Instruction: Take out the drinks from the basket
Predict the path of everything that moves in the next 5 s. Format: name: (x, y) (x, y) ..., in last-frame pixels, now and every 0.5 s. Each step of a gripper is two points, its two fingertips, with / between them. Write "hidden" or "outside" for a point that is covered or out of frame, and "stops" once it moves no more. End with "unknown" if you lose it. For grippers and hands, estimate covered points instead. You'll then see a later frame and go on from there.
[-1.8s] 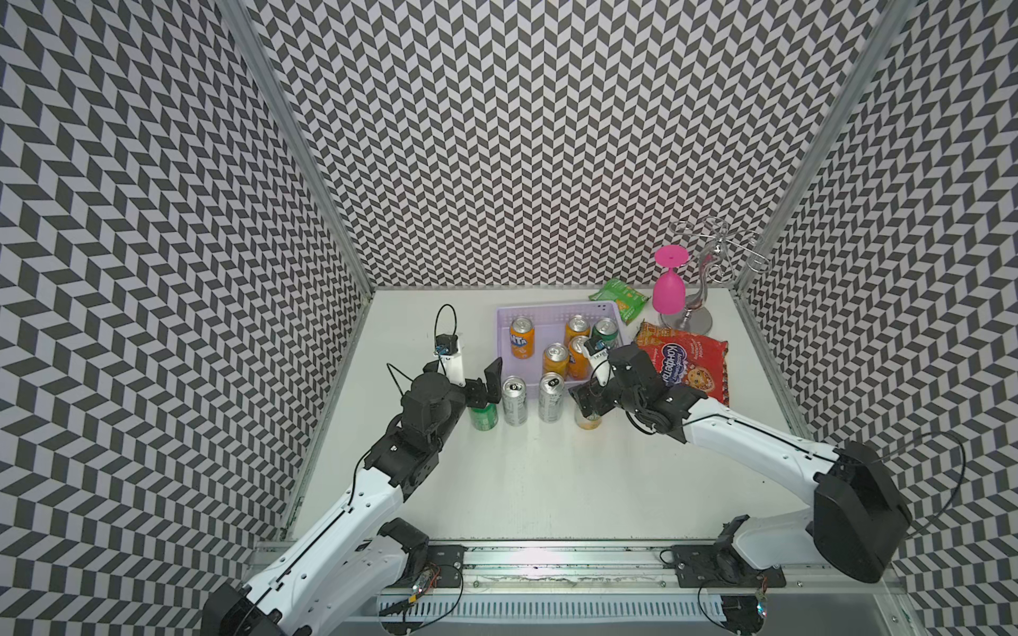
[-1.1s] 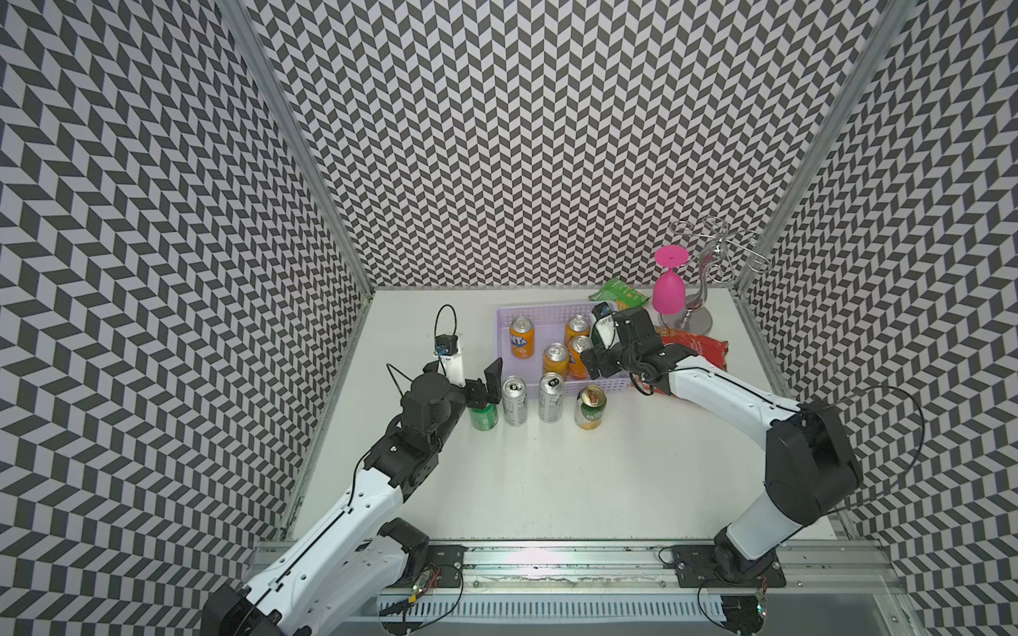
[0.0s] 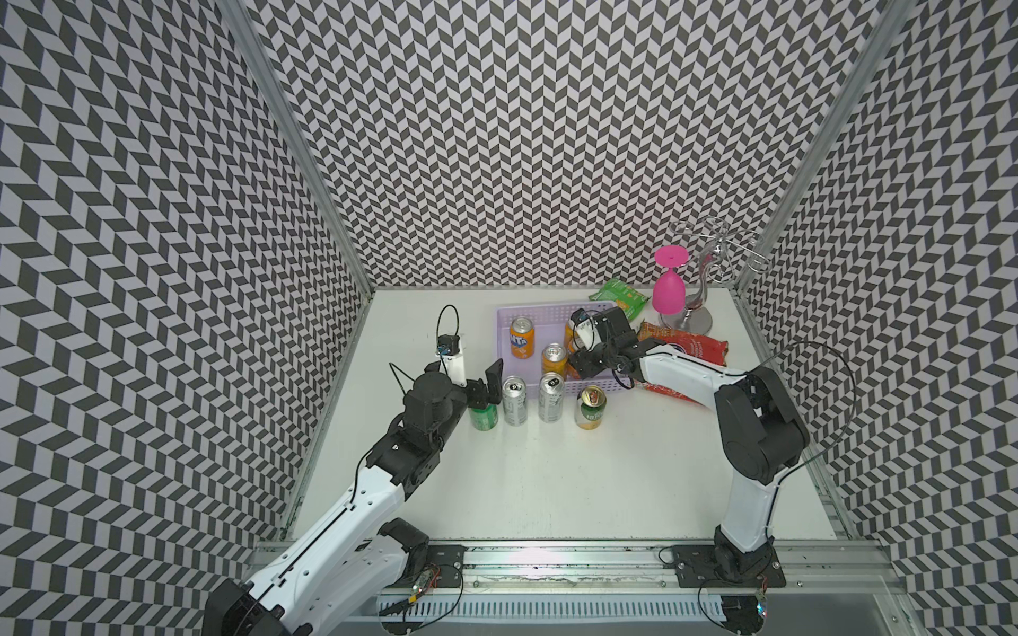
orange soda can: (581, 358) (581, 358) (589, 349) (609, 350) (625, 373) (629, 387) (629, 394) (627, 400) stops
robot's left gripper: (459, 357)/(501, 361) (460, 357)/(501, 362) (460, 357)/(501, 361) (461, 357)/(502, 361) (462, 357)/(503, 361) (462, 356)/(503, 361) (462, 356)/(503, 361) (461, 356)/(503, 361) (466, 354)/(506, 359) (486, 321)/(525, 328) (500, 314)/(535, 322)
robot's right gripper: (569, 361)/(591, 347) (570, 361)/(589, 348) (578, 349)/(599, 336) (604, 346)/(628, 334) (622, 378)/(648, 369) (623, 386)/(649, 379) (622, 397)/(646, 390) (620, 401)/(645, 394) (617, 395)/(648, 388) (618, 375)/(657, 366) (624, 371)/(664, 363)

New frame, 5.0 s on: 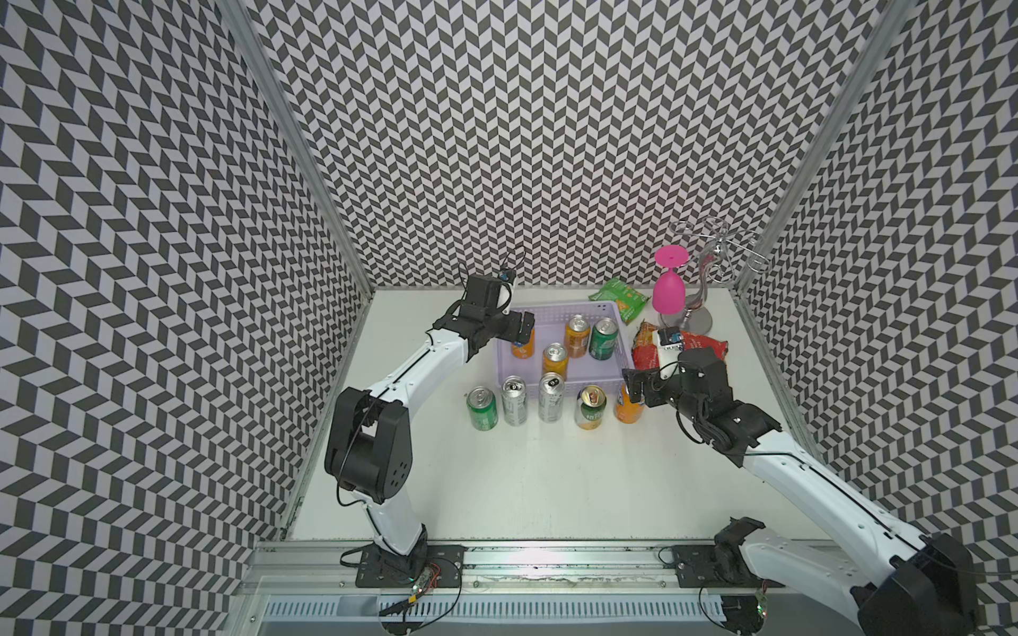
orange Fanta can: (522, 337) (522, 337) (522, 337) (522, 337) (520, 339) hidden (520, 356) (523, 401) (518, 435) hidden hidden
robot's left gripper: (500, 314)/(535, 322) (507, 317)/(540, 327) (510, 324)/(540, 334) (515, 329)/(536, 336) (513, 330)/(535, 337) (510, 315)/(536, 324) (507, 331)/(535, 343) (506, 384)/(534, 398) (497, 425)/(525, 436) (495, 439)/(523, 447) (498, 441)/(526, 449)

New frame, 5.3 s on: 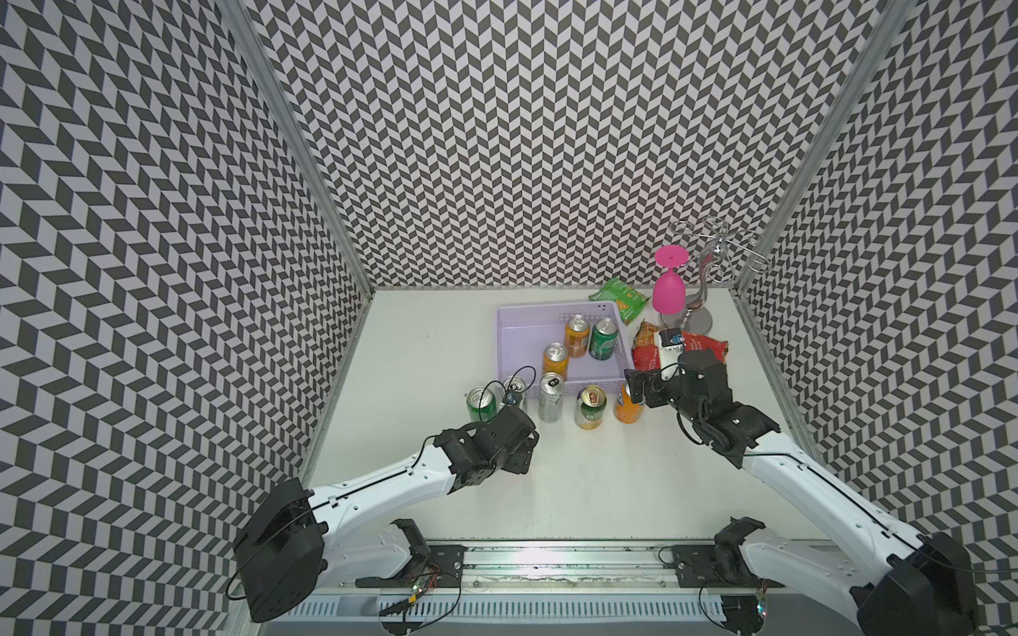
robot's left gripper: (498, 439)/(529, 448) (499, 415)/(540, 428) (511, 358)/(552, 376) (535, 323)/(573, 341) (543, 332)/(576, 349) (544, 344)/(574, 361) (549, 353)/(570, 365) (550, 351)/(571, 362) (551, 327)/(574, 341) (559, 317)/(584, 335) (553, 347)/(579, 368)

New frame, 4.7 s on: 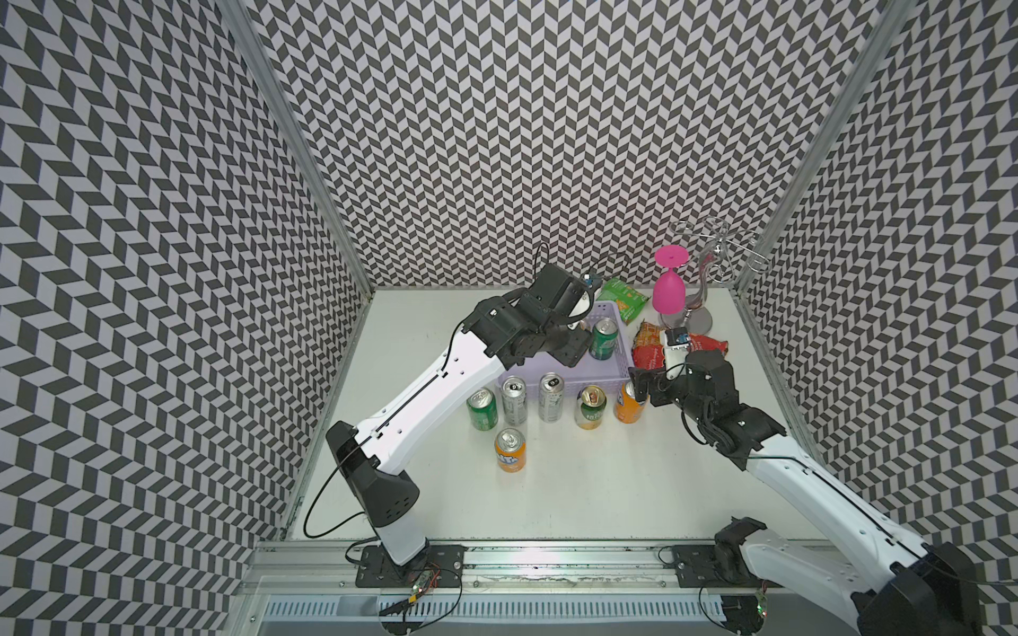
robot's left gripper: (559, 324)/(586, 343) (552, 357)/(577, 379) (547, 400)/(571, 422) (547, 417)/(571, 438) (548, 425)/(570, 445) (549, 427)/(570, 447) (548, 426)/(573, 448) (553, 414)/(582, 440) (523, 366)/(560, 388) (491, 348)/(531, 363) (486, 344)/(527, 358)
robot's right gripper: (631, 369)/(671, 361) (631, 369)/(671, 362) (631, 369)/(671, 361) (631, 369)/(671, 361) (631, 369)/(671, 361) (631, 369)/(671, 361) (631, 369)/(671, 361) (630, 370)/(671, 362) (618, 358)/(657, 350) (595, 340)/(631, 330) (591, 335)/(624, 324)

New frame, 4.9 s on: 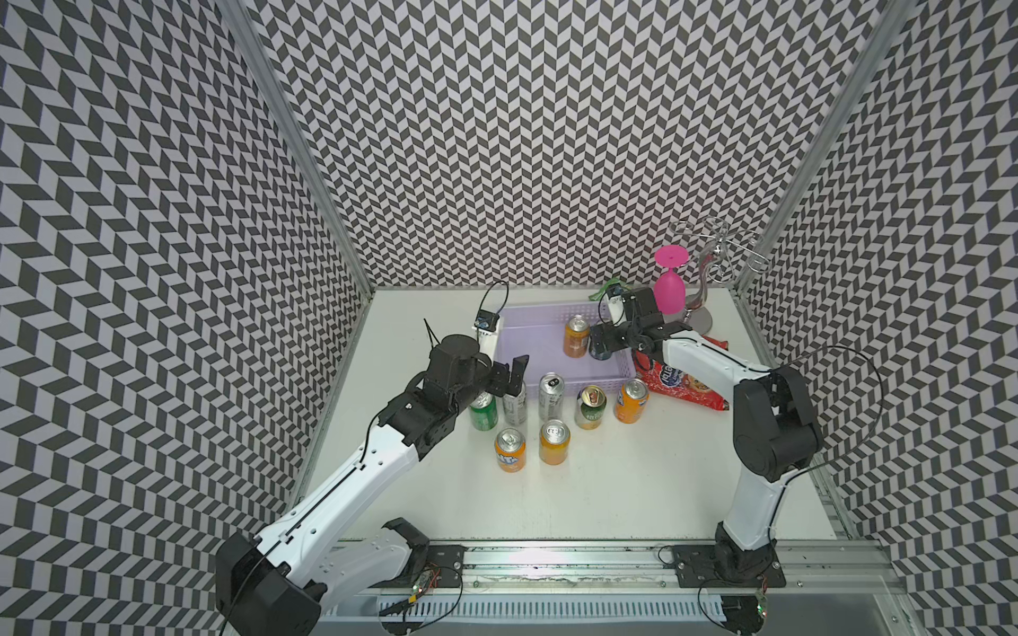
green soda can: (603, 339) (603, 339) (603, 339) (607, 338) (610, 338) (616, 358) (617, 394) (612, 426) (604, 444) stops
robot's right gripper: (591, 335)/(624, 325) (590, 336)/(616, 327) (593, 337)/(615, 330) (599, 342)/(621, 334) (607, 330)/(631, 321) (608, 357)/(634, 344) (609, 400)/(634, 385) (605, 430)/(629, 417) (596, 445)/(620, 432) stops

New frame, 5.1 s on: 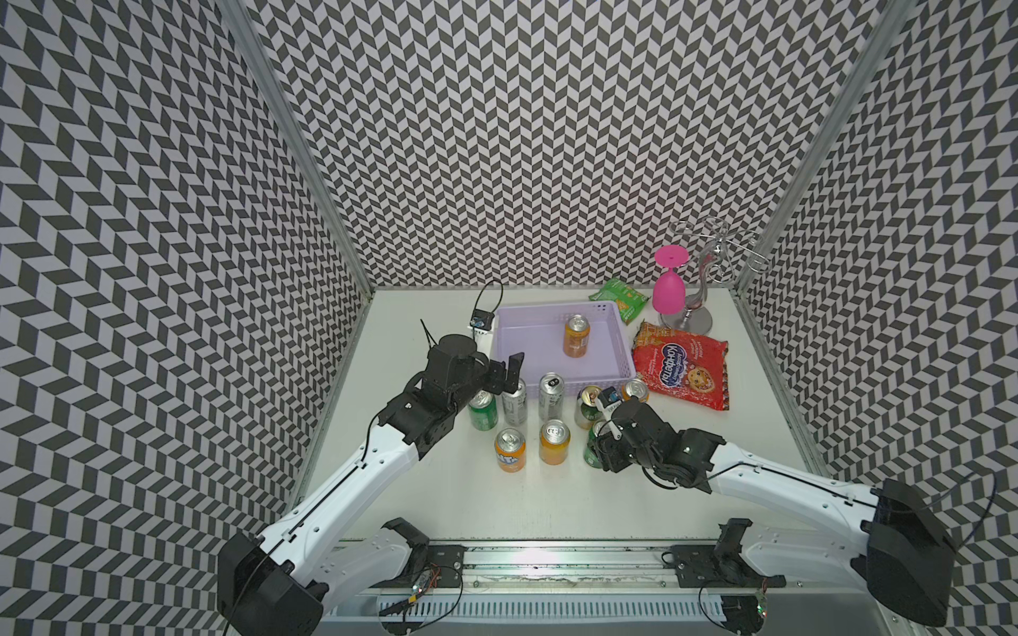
orange soda can: (576, 335) (576, 335) (576, 335) (576, 335) (576, 335) (576, 335) (576, 335) (580, 337) (591, 339) (607, 340) (627, 367)
robot's right gripper: (590, 446)/(614, 433) (582, 444)/(611, 425) (578, 406)/(614, 383) (584, 348)/(621, 333) (571, 332)/(604, 319) (561, 335)/(593, 324) (564, 337)/(587, 328) (565, 337)/(587, 329) (578, 331)/(601, 322) (595, 342)/(622, 331) (617, 368)/(645, 357)

